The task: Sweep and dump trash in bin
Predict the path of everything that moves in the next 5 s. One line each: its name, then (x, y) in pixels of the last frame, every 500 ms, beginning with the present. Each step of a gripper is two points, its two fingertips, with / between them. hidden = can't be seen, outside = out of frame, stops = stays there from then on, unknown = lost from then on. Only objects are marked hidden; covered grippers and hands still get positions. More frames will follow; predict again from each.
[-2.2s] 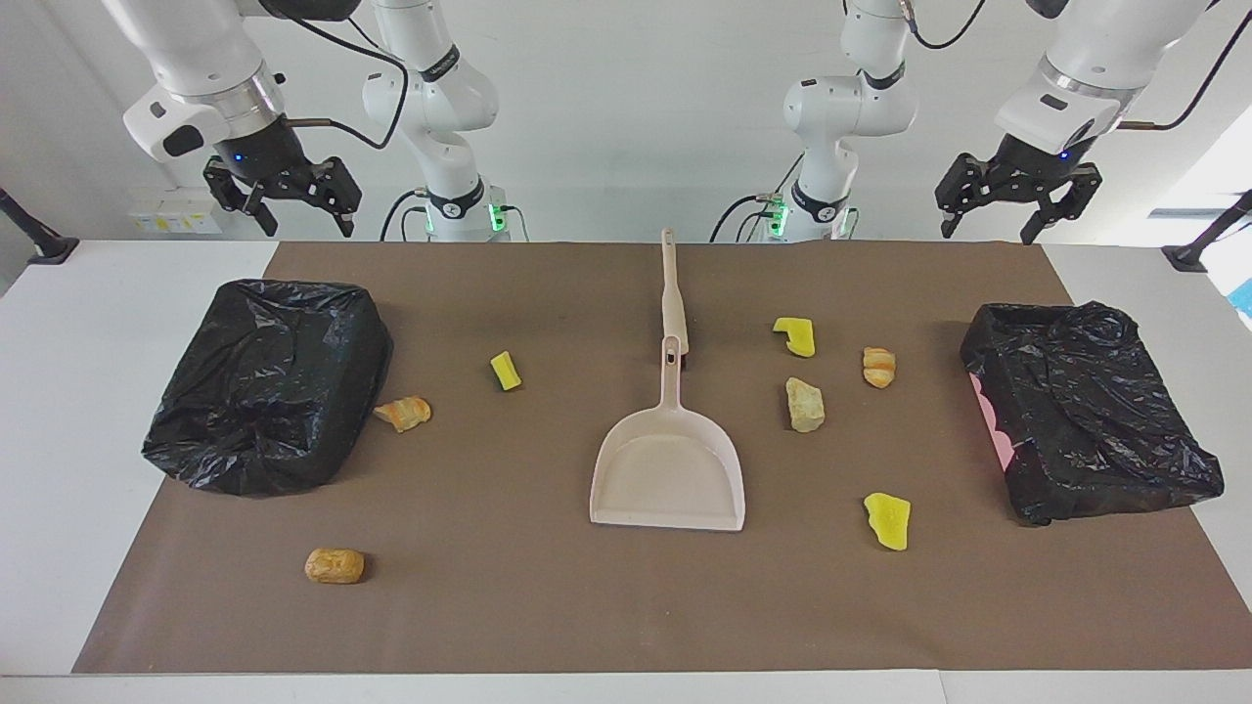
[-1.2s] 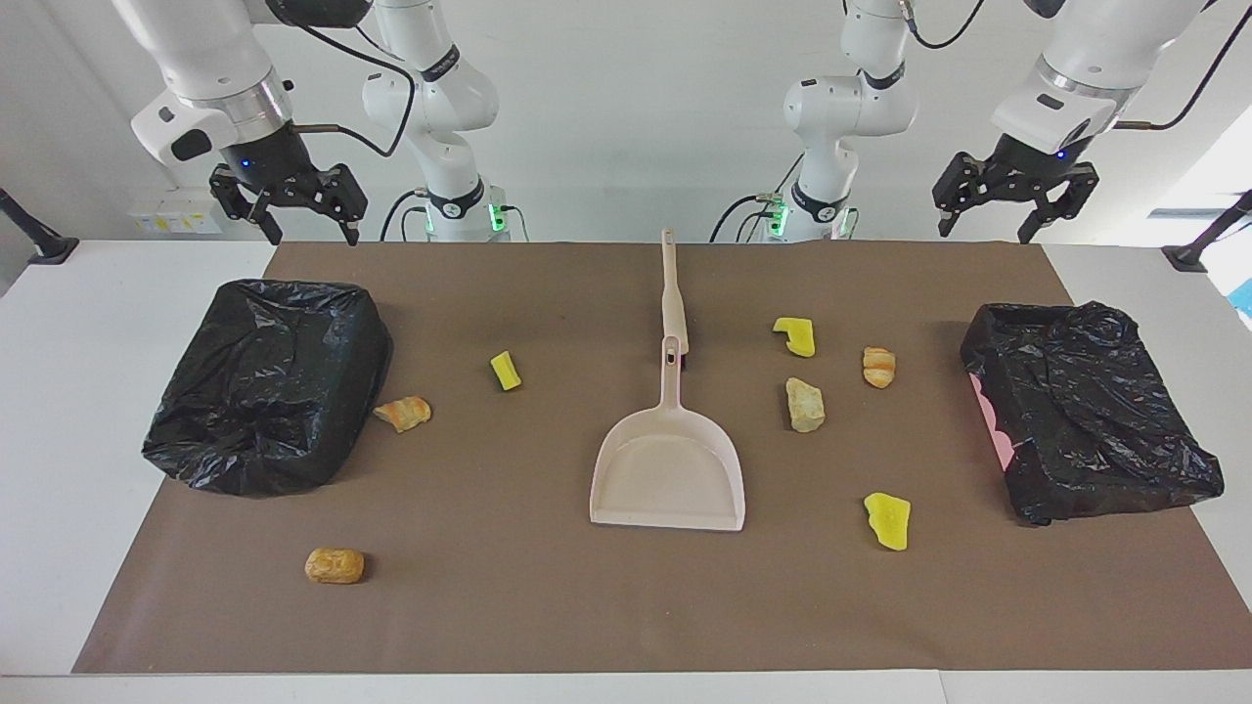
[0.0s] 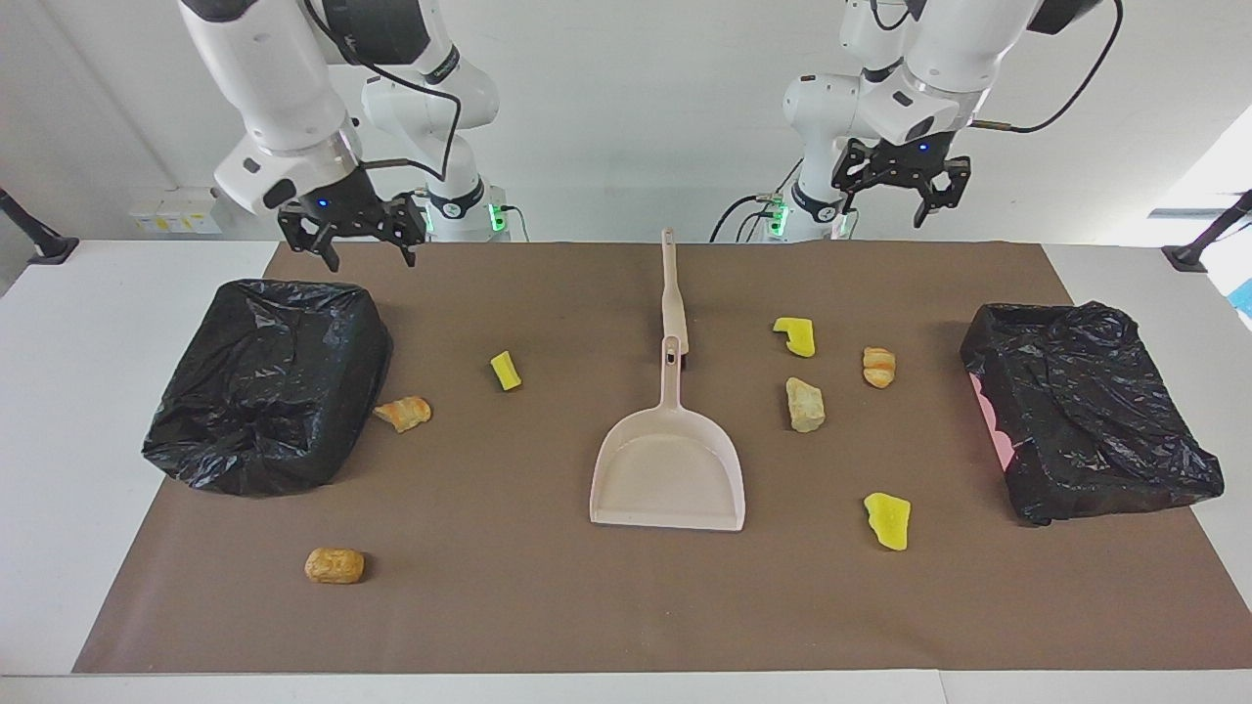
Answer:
beige dustpan: (667, 456) (667, 456) (667, 456) (667, 456) (647, 455) (617, 454) (591, 452) (600, 431) (611, 390) (619, 368) (628, 365)
beige hand brush with black bristles: (673, 301) (673, 301) (673, 301) (673, 301) (674, 302) (676, 304) (682, 305) (755, 310) (846, 317) (874, 324) (859, 329)
robot's left gripper: (787, 209)/(848, 219) (706, 222)/(759, 230) (655, 239)/(702, 244) (649, 253)/(693, 255) (655, 258)/(694, 258) (664, 260)/(685, 260) (670, 260)/(683, 260) (727, 254)/(740, 252) (813, 273)/(824, 267) (849, 279)/(859, 271) (806, 294)/(815, 287)
robot's right gripper: (410, 304)/(477, 300) (548, 345)/(608, 347) (608, 370)/(664, 377) (641, 374)/(693, 382) (655, 382)/(675, 385) (626, 377)/(646, 378) (554, 365)/(575, 360) (541, 357)/(560, 348) (537, 347)/(546, 331) (562, 340)/(566, 325) (566, 345)/(569, 329)

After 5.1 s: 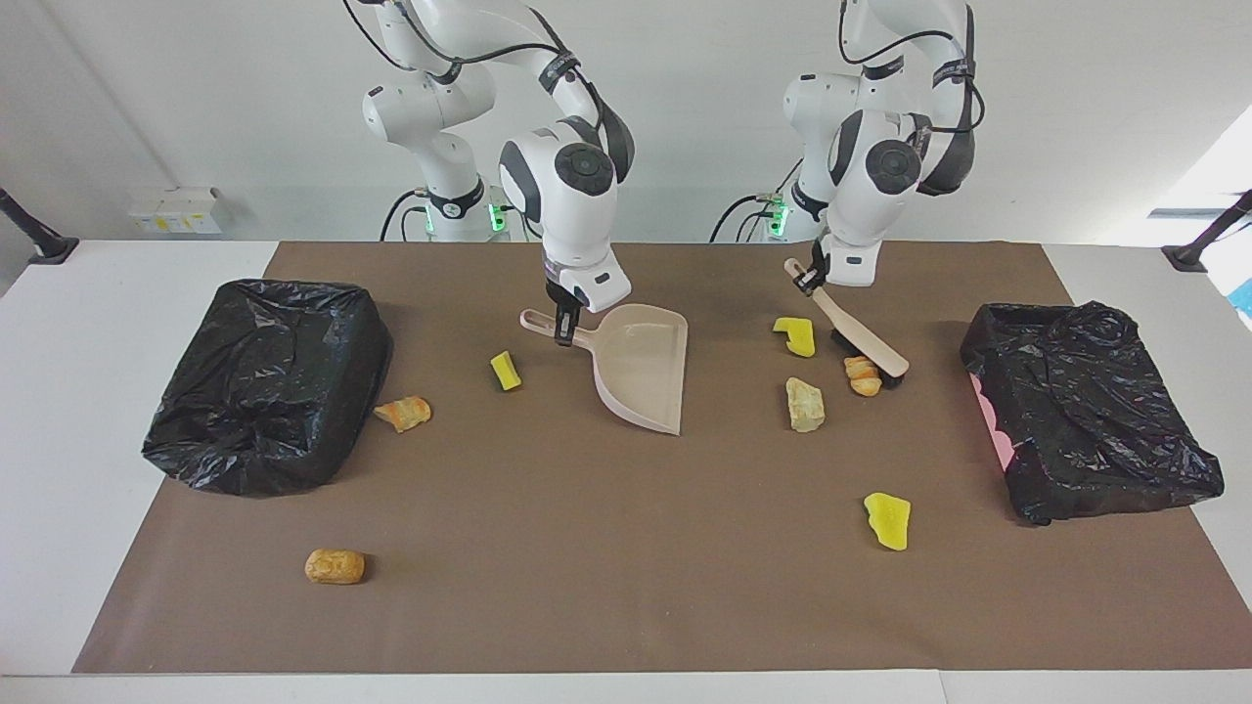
beige hand brush with black bristles: (855, 330) (805, 346) (800, 318) (795, 300) (783, 310) (787, 325) (810, 352) (811, 375) (780, 370) (720, 347) (690, 319)
yellow L-shaped sponge piece: (794, 334) (775, 338) (774, 338) (773, 342) (768, 349) (767, 353) (776, 355) (784, 363) (762, 361) (721, 346) (694, 347)
pale bread chunk: (804, 405) (771, 422) (763, 426) (763, 426) (763, 426) (762, 427) (761, 428) (759, 428) (735, 431) (681, 418) (650, 398)
small golden bread piece: (863, 375) (793, 403) (785, 407) (785, 407) (785, 407) (784, 407) (782, 409) (780, 409) (746, 402) (701, 389) (679, 379)
robot's left gripper: (791, 297)/(801, 290) (760, 304)/(772, 300) (764, 272)/(774, 265) (727, 266)/(734, 256) (728, 292)/(736, 284) (760, 285)/(773, 282) (795, 301)/(808, 298) (798, 320)/(812, 321) (780, 317)/(793, 322) (727, 295)/(739, 302) (713, 267)/(725, 274)

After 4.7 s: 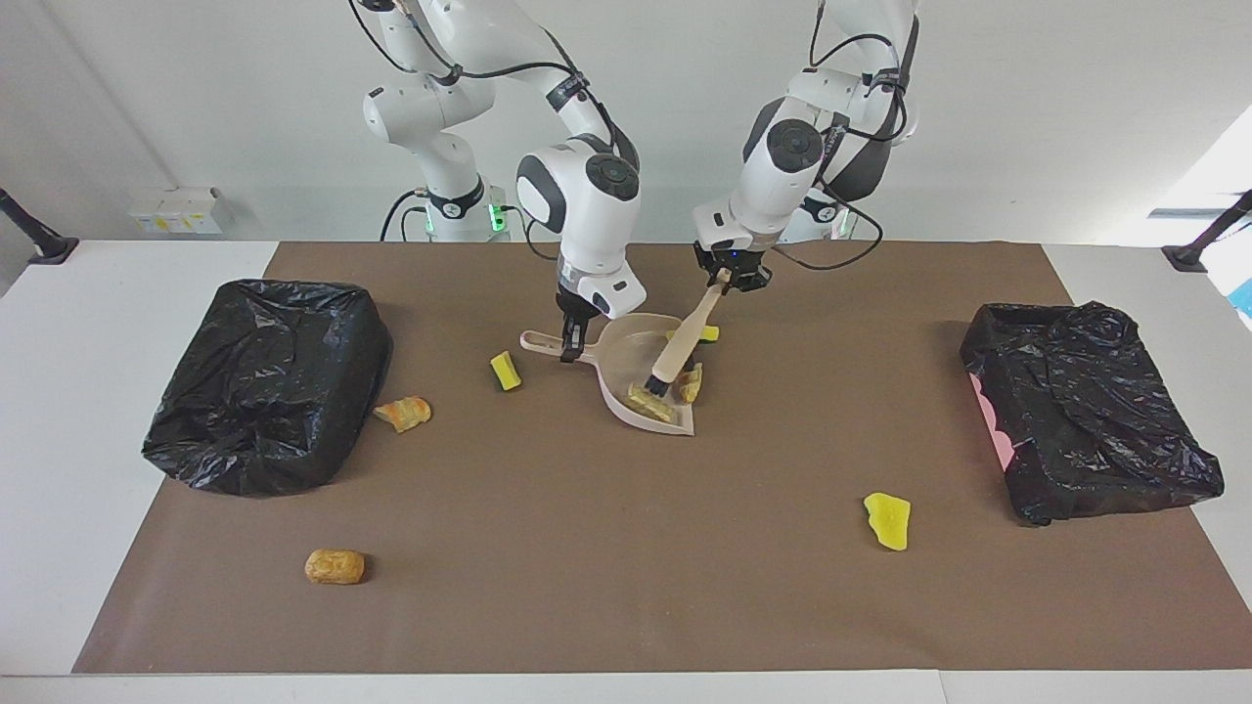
beige hand brush with black bristles: (689, 332) (709, 323) (780, 361) (878, 421) (955, 484) (910, 472) (799, 414) (721, 376) (696, 363) (699, 358) (727, 358)
yellow L-shaped sponge piece: (700, 336) (690, 351) (689, 350) (689, 350) (689, 350) (689, 350) (689, 350) (683, 348) (663, 339) (658, 341) (644, 344)
pale bread chunk: (651, 403) (650, 395) (650, 395) (650, 395) (650, 395) (650, 395) (650, 395) (647, 395) (635, 393) (629, 396) (613, 400)
small golden bread piece: (687, 383) (674, 377) (673, 375) (673, 375) (673, 375) (673, 375) (672, 375) (664, 371) (639, 362) (633, 364) (622, 368)
wide yellow sponge piece: (888, 520) (888, 520) (888, 520) (888, 520) (888, 520) (849, 490) (766, 433) (696, 398) (672, 388) (669, 390) (659, 394)
robot's left gripper: (714, 288)/(726, 294) (715, 264)/(728, 270) (796, 306)/(811, 309) (900, 375)/(917, 376) (964, 426)/(982, 429) (906, 402)/(921, 407) (819, 347)/(832, 352) (715, 310)/(728, 312) (685, 301)/(698, 302) (704, 302)/(717, 302) (717, 307)/(731, 306)

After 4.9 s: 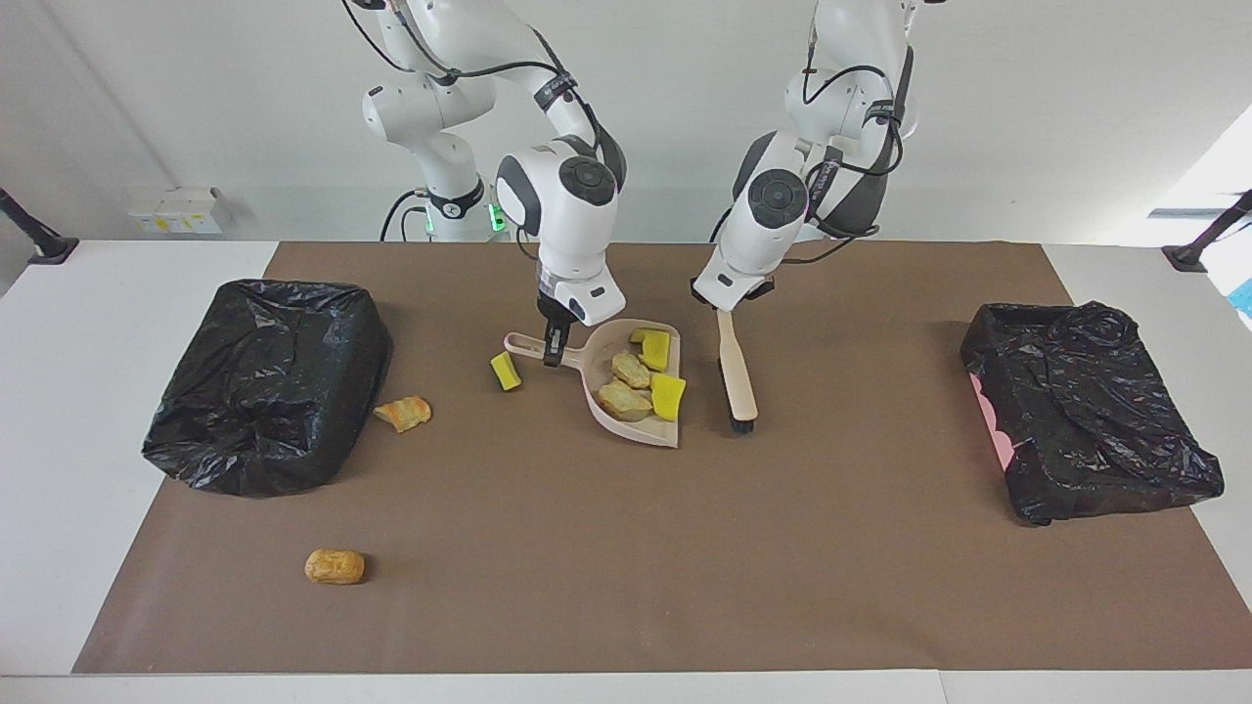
beige dustpan: (618, 377) (579, 372) (509, 355) (427, 337) (353, 330) (201, 323) (174, 324) (190, 320) (182, 310) (210, 302) (304, 332)
beige hand brush with black bristles: (734, 362) (700, 341) (664, 300) (643, 277) (642, 269) stops
yellow L-shaped sponge piece: (651, 346) (616, 335) (546, 314) (466, 298) (393, 293) (251, 290) (232, 295) (272, 305) (281, 323) hidden (276, 334)
pale bread chunk: (622, 401) (579, 399) (509, 388) (427, 373) (349, 364) (200, 350) (181, 353) (235, 365) (259, 376) (252, 395) (247, 401)
small golden bread piece: (630, 370) (589, 364) (517, 347) (437, 332) (362, 326) (218, 317) (203, 321) (261, 336) (306, 345) (322, 347) hidden
wide yellow sponge piece: (667, 395) (628, 389) (558, 375) (476, 359) (401, 351) (259, 345) (240, 352) (278, 369) (290, 378) stops
robot's left gripper: (717, 307)/(730, 306) (688, 296)/(701, 295) (651, 256)/(663, 256) (630, 230)/(642, 230) (636, 225)/(648, 225) (624, 234)/(667, 235) (674, 293)/(729, 296) (814, 272)/(881, 283) (923, 225)/(999, 236) (975, 224)/(1053, 232) (977, 209)/(1054, 217)
robot's right gripper: (552, 365)/(554, 350) (507, 366)/(511, 350) (424, 359)/(428, 341) (307, 341)/(313, 324) (176, 323)/(185, 306) (95, 313)/(102, 296) (65, 308)/(72, 290) (91, 292)/(100, 273) (61, 263)/(72, 245) (77, 239)/(89, 222) (198, 293)/(210, 277)

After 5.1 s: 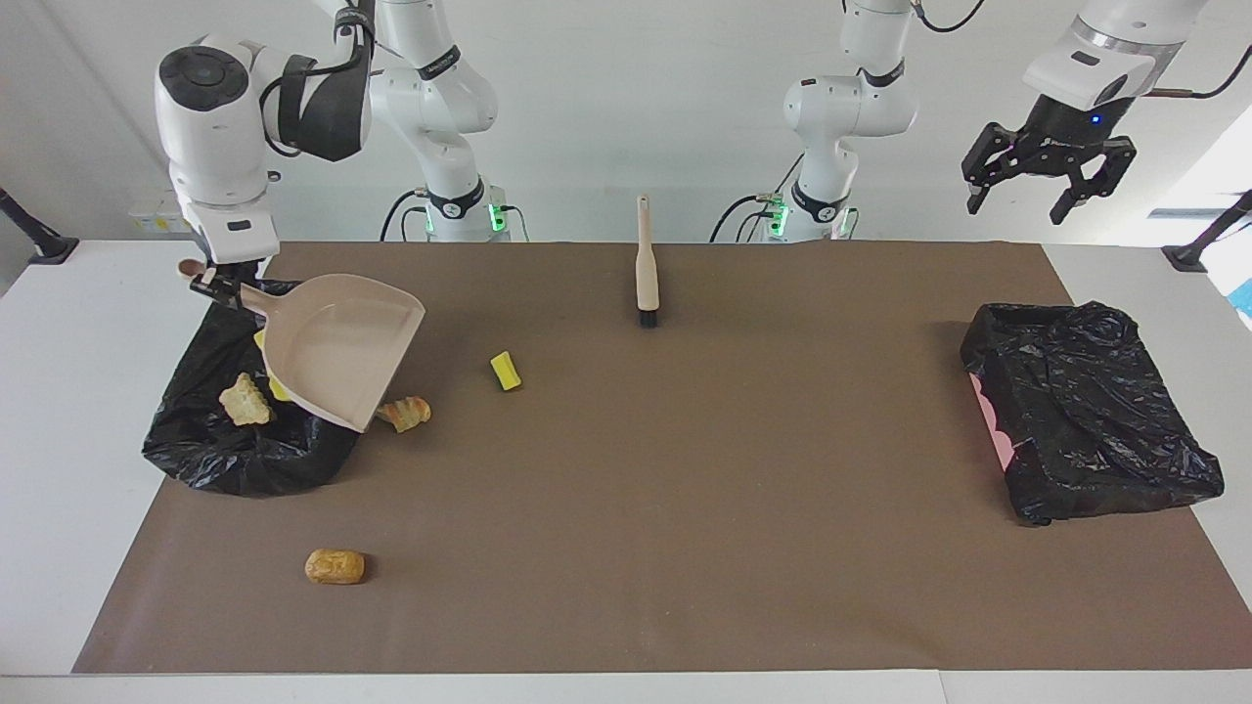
beige dustpan: (331, 344) (397, 376) (499, 416) (580, 426) (610, 433) (630, 446) stops
robot's left gripper: (977, 208)/(1054, 216) (977, 208)/(1054, 216) (977, 208)/(1054, 216) (977, 208)/(1054, 216) (977, 208)/(1054, 216) (977, 208)/(1054, 216) (977, 208)/(1054, 216) (917, 213)/(991, 227) (745, 277)/(808, 292) (636, 332)/(692, 340) (622, 360)/(677, 365)
robot's right gripper: (230, 304)/(243, 288) (343, 332)/(359, 320) (454, 349)/(472, 341) (560, 348)/(579, 344) (626, 376)/(644, 376) (614, 373)/(664, 375) (615, 299)/(669, 299) (627, 246)/(676, 245) (620, 234)/(666, 233) (628, 235)/(667, 234) (632, 236)/(663, 236)

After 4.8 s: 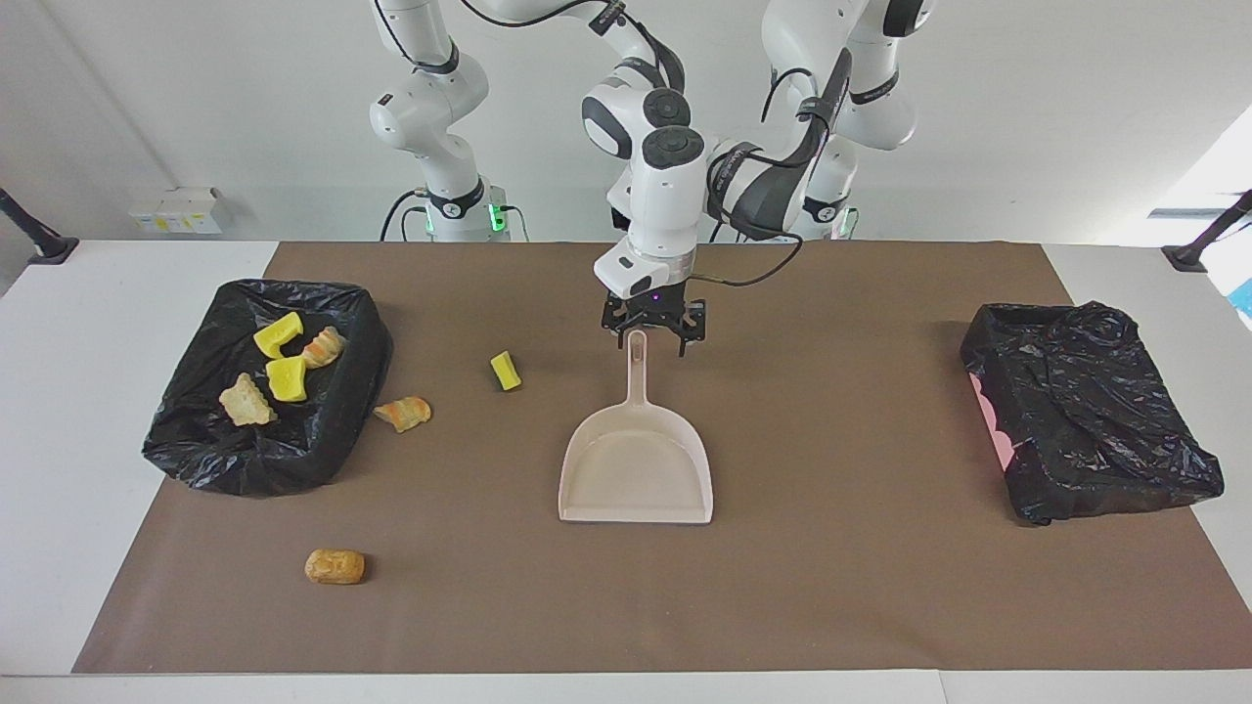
beige dustpan: (636, 450) (636, 450) (635, 450) (633, 449) (645, 432) (654, 413) (651, 389) (654, 373) stops
beige hand brush with black bristles: hidden hidden hidden hidden (589, 288) (524, 327) (392, 404) (318, 468) (283, 508) (274, 530) (260, 565)
robot's left gripper: (626, 348)/(681, 355) (613, 378)/(665, 381) (620, 383)/(655, 385) (633, 386)/(651, 386) (677, 350)/(694, 355) (700, 346)/(713, 355) (709, 338)/(717, 351) stops
robot's right gripper: (631, 235)/(664, 235) (634, 237)/(658, 237) (640, 238)/(652, 238) (623, 239)/(634, 240) (579, 258)/(592, 259) (482, 304)/(496, 305) (374, 363)/(390, 364) (301, 407)/(320, 406) (244, 455)/(264, 450) (220, 509)/(238, 500) (204, 539)/(221, 529)

